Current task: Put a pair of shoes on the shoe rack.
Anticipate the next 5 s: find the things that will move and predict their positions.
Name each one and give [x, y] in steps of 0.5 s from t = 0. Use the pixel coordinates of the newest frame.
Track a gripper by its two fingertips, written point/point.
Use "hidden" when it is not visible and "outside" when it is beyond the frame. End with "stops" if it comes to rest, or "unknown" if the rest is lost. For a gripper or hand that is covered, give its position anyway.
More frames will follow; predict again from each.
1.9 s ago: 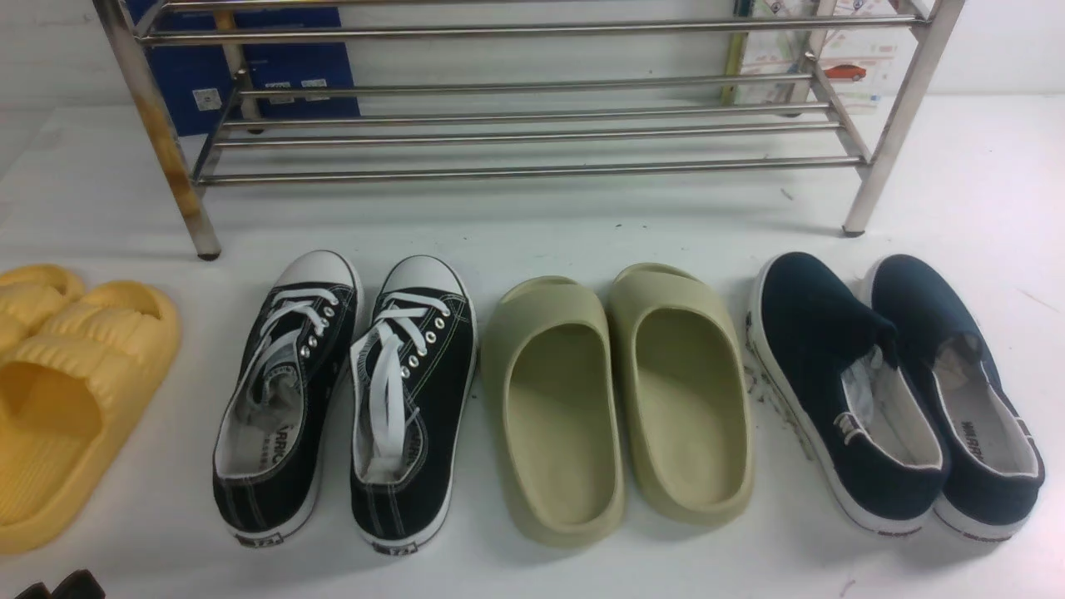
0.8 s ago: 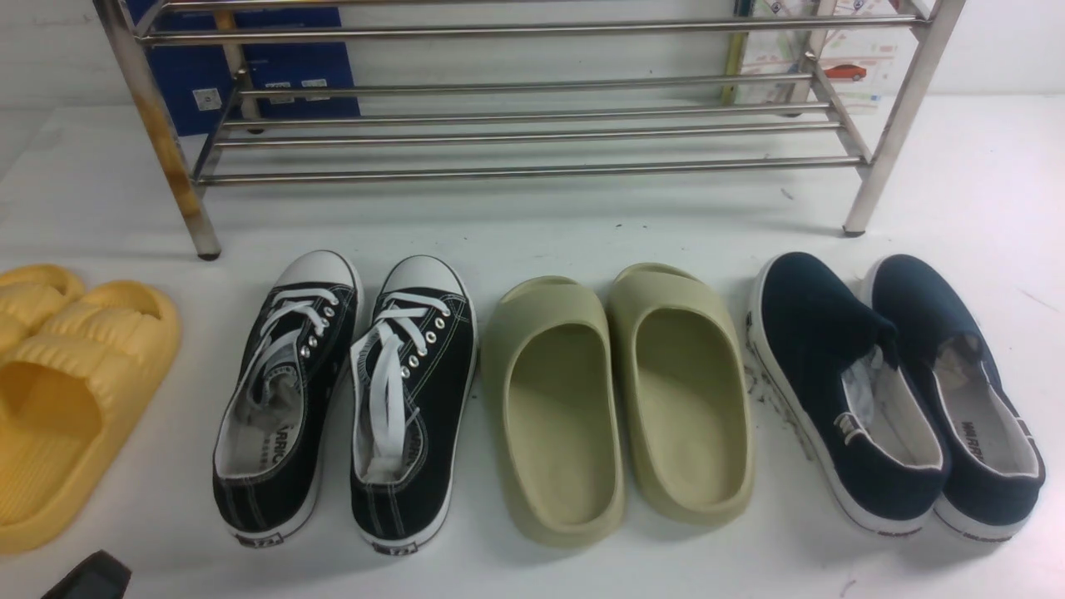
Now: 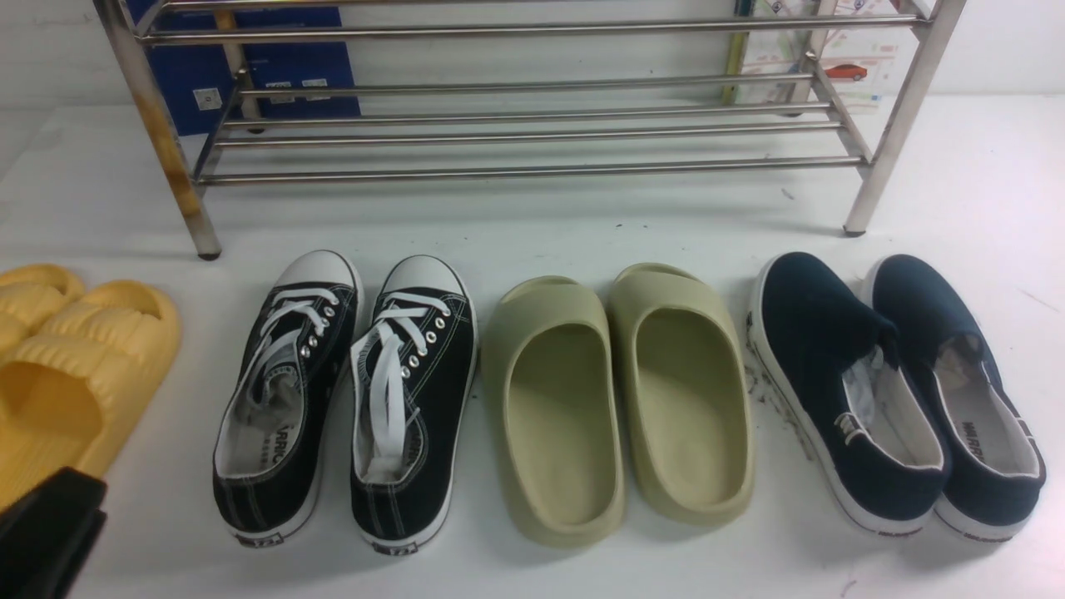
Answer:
black lace-up sneaker: [286, 399] [286, 399] [286, 399] [286, 399] [291, 396] [285, 301] [270, 241] [285, 160] [296, 147] stops
robot's left gripper: [83, 524]/[80, 496] outside [167, 487]/[206, 483] [192, 440]/[254, 432] [234, 456]/[235, 456] [201, 337]/[201, 337] [198, 296]/[198, 296] [223, 204]/[223, 204] [247, 177]/[247, 177] [254, 172]/[255, 171] [238, 173]/[272, 162]

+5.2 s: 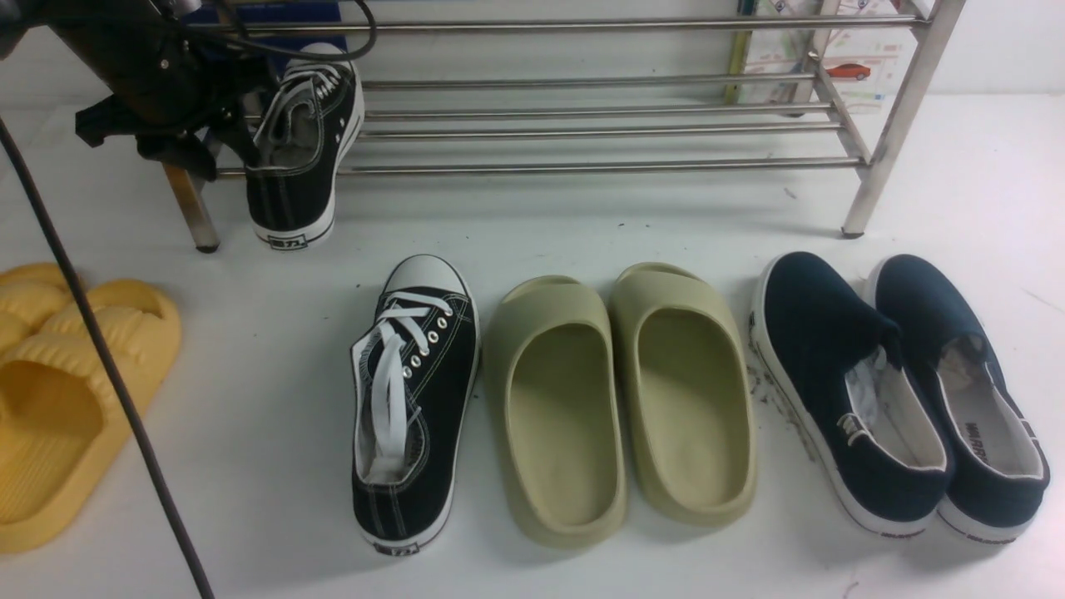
black lace-up sneaker: [303, 146] [303, 146] [304, 141] [306, 133] stops
robot's left gripper: [220, 173]/[257, 163] [195, 154]/[216, 149] [289, 257]/[289, 257] [290, 192]/[290, 192] [284, 210]/[284, 210] [277, 202]/[282, 202] [226, 169]/[274, 165] [266, 258]/[304, 256] [337, 451]/[374, 454] [353, 462]/[394, 463] [376, 451]/[376, 451]

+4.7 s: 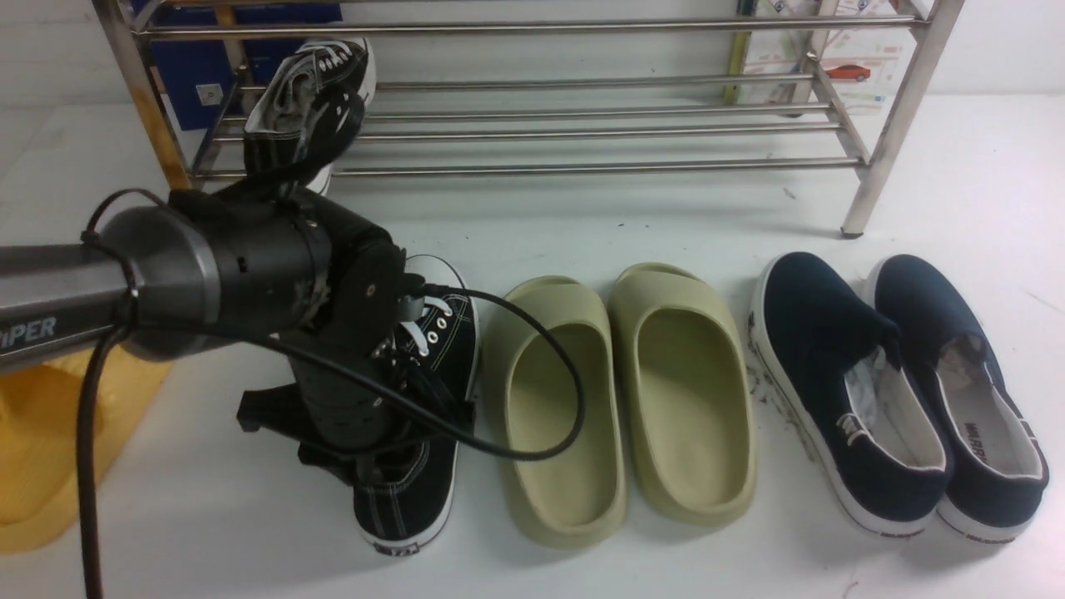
black lace-up sneaker: [411, 404] [396, 398] [394, 289] [403, 233] [412, 177] [416, 134] [415, 124] stops
robot's left gripper: [362, 475]/[397, 476] [340, 425]/[340, 425] [323, 322]/[323, 321] [352, 225]/[352, 225] [362, 173]/[362, 173] [362, 140]/[362, 140] [365, 133]/[368, 132] [356, 134]/[387, 123] [323, 128]/[352, 124] [426, 208]/[426, 208] [414, 191]/[414, 191]

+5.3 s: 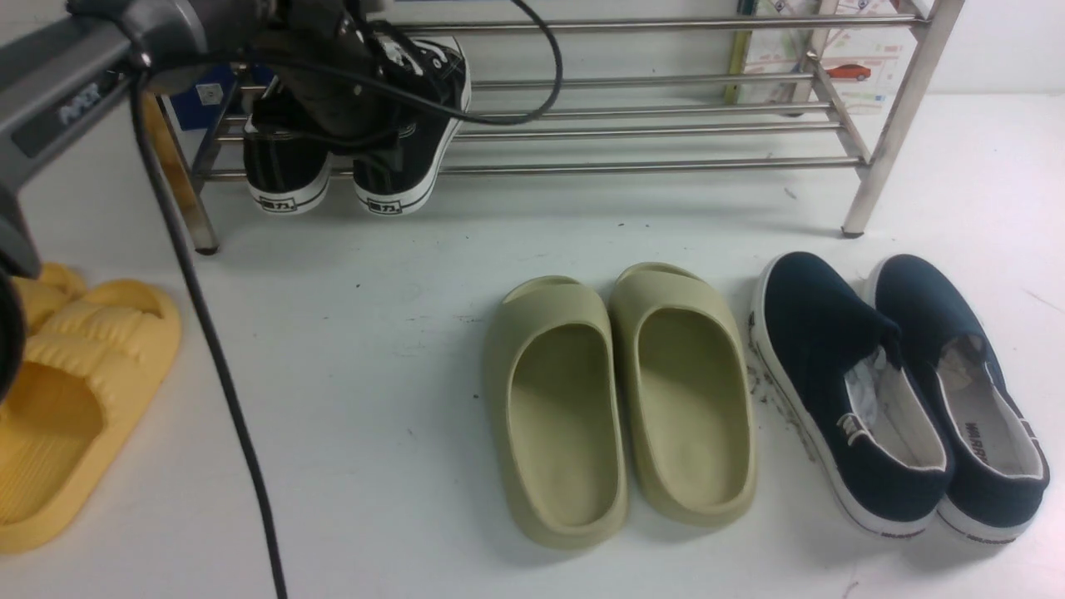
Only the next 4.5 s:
robot's left gripper: [398, 161]/[398, 161] [241, 125]/[241, 125] [109, 404]/[110, 404] [71, 514]/[72, 514] [96, 478]/[96, 478] [68, 520]/[69, 520] [46, 590]/[46, 590] outside stops

